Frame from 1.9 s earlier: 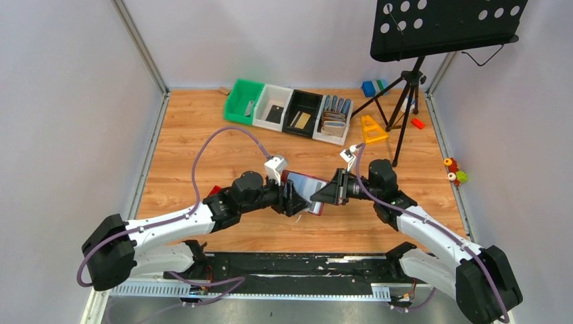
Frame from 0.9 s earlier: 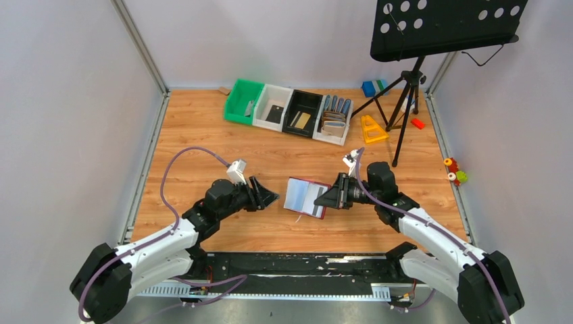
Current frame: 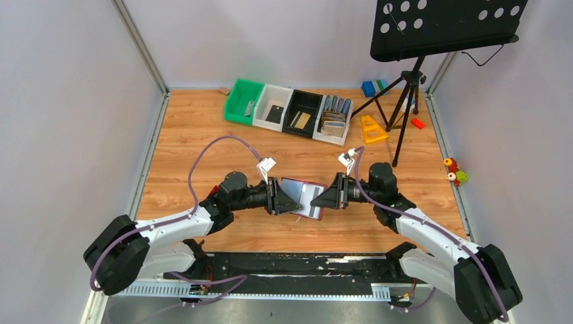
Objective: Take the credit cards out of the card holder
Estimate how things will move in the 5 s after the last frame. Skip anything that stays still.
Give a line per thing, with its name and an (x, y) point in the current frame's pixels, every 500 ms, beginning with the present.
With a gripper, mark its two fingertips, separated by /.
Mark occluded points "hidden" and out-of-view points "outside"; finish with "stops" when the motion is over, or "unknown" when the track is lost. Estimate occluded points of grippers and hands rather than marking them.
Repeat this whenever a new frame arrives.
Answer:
dark red card holder: (303, 198) (304, 198) (304, 198) (303, 198) (304, 197) (310, 198) (317, 197) (318, 193) (315, 189) (313, 185) (312, 183)
silver card with dark stripe: (310, 200) (308, 198) (306, 197) (306, 196) (302, 194) (292, 183) (265, 139) hidden hidden (244, 110) (242, 109)
robot's left gripper: (299, 205)/(302, 206) (303, 204)/(303, 204) (300, 201)/(300, 201) (301, 200)/(301, 200) (297, 197)/(297, 197) (287, 190)/(287, 190) (260, 140)/(260, 140) (240, 110)/(240, 110) (245, 104)/(245, 104) (243, 102)/(248, 104) (237, 103)/(249, 105)
robot's right gripper: (310, 203)/(311, 203) (310, 203)/(311, 203) (311, 202)/(311, 202) (311, 202)/(311, 202) (312, 202)/(312, 202) (317, 201)/(317, 202) (321, 201)/(322, 201) (322, 197)/(322, 197) (319, 192)/(320, 192) (316, 188)/(317, 188) (317, 186)/(317, 186)

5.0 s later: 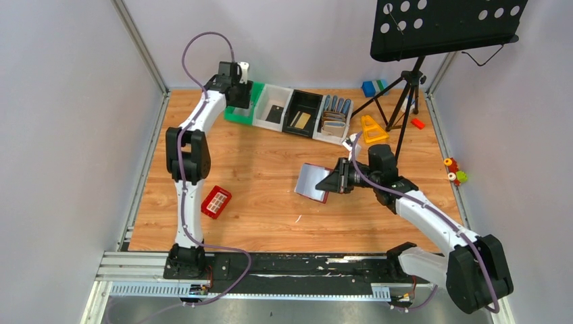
dark red card holder: (312, 183) (309, 179) (305, 178) (307, 179) (308, 179) (309, 180) (306, 184) (306, 192) (309, 193) (307, 196) (304, 199)
robot's left gripper: (237, 103)/(249, 105) (231, 116)/(254, 119) (260, 158)/(273, 159) (282, 176)/(285, 178) (283, 176)/(282, 178) (288, 181)/(285, 181) (291, 183)/(288, 183) (291, 183)/(290, 183) (298, 186)/(298, 186) (304, 191)/(304, 191) (303, 191)/(303, 191)
robot's right gripper: (317, 186)/(317, 186) (315, 183)/(315, 183) (313, 182)/(313, 182) (315, 183)/(315, 183) (316, 184)/(316, 184) (317, 185)/(317, 184) (317, 191)/(317, 191) (318, 198)/(319, 198) (317, 198)/(317, 198) (309, 200)/(310, 200) (307, 201)/(309, 201)

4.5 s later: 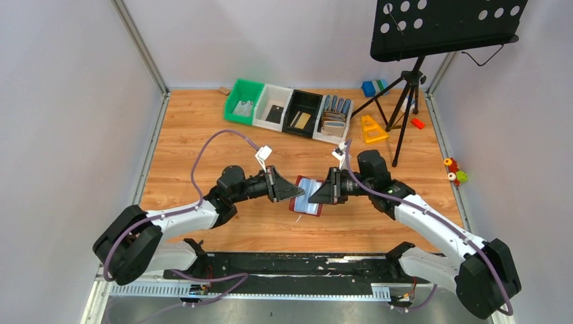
dark red card holder: (307, 196) (304, 199) (301, 202) (298, 206) (292, 204) (290, 203) stops
robot's left gripper: (304, 191)/(304, 191) (303, 191)/(303, 191) (302, 202)/(302, 202) (288, 198)/(300, 199) (264, 190)/(277, 191) (252, 190)/(265, 190) (240, 178)/(260, 181) (215, 158)/(240, 162) (190, 165)/(214, 164) (189, 164)/(213, 162) (193, 160)/(216, 159)
robot's right gripper: (309, 200)/(310, 200) (307, 201)/(309, 201) (303, 203)/(311, 204) (294, 201)/(307, 203) (291, 195)/(299, 195) (282, 200)/(288, 199) (291, 178)/(299, 175) (326, 160)/(351, 154) (369, 157)/(397, 158) (379, 159)/(407, 161) (376, 159)/(402, 160)

